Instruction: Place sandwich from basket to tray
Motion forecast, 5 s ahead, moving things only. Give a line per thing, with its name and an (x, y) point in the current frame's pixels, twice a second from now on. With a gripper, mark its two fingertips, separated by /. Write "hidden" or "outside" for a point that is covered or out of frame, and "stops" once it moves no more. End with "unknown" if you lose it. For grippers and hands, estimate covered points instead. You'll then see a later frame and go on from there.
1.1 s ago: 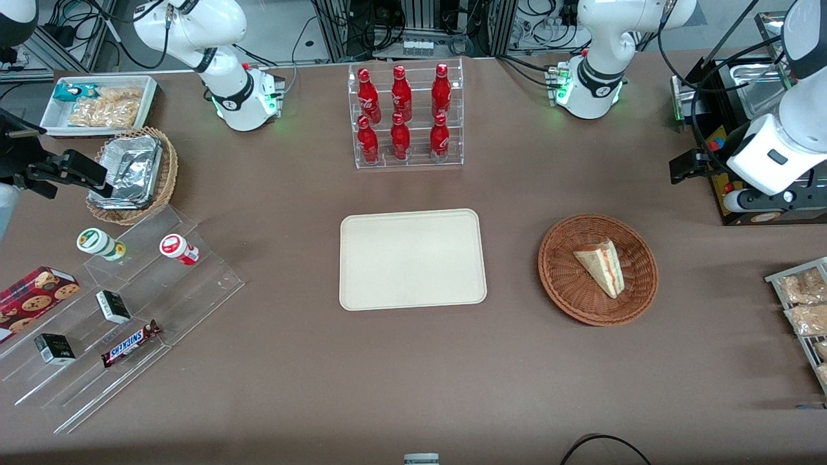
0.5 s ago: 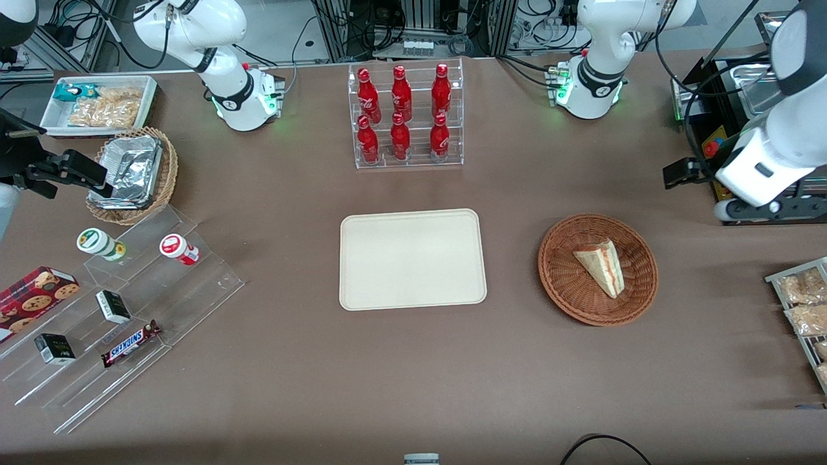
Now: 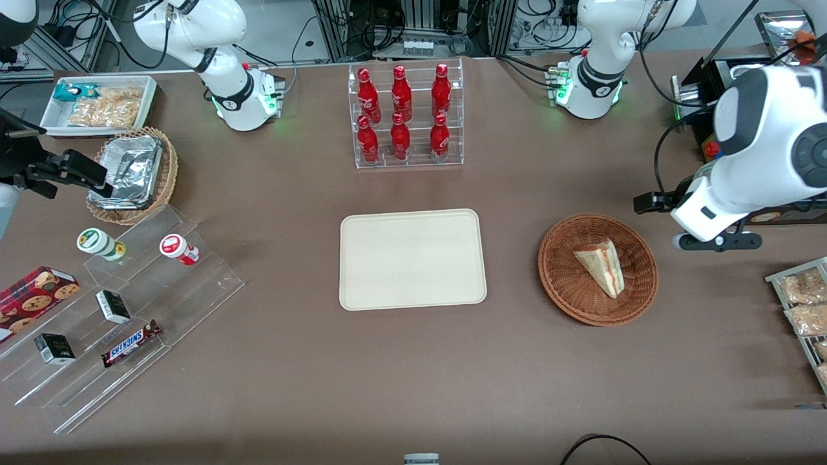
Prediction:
triangular sandwich: (601, 267) (601, 267) (601, 267) (601, 267) (601, 267) (603, 267) (600, 265) (556, 255) (496, 251) (460, 253) (424, 254)
gripper: (640, 210)/(685, 208) (622, 223)/(663, 222) (598, 243)/(633, 231) (594, 256)/(623, 236) (591, 266)/(616, 244) (594, 263)/(608, 250) (606, 254)/(613, 248) (558, 239)/(563, 236) (477, 236)/(482, 235) (425, 237)/(431, 236) (409, 238)/(415, 237)

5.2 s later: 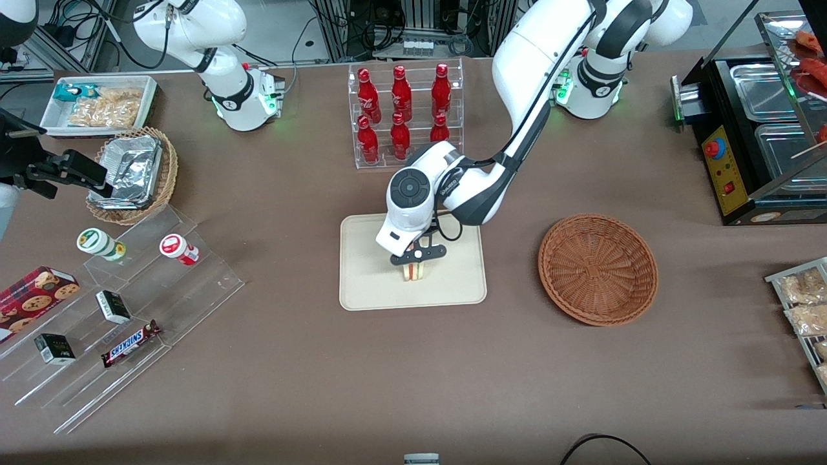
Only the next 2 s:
gripper: (408, 240)/(416, 238) (392, 243)/(424, 237) (410, 240)/(447, 232) (472, 249)/(508, 233) (536, 245)/(576, 232)

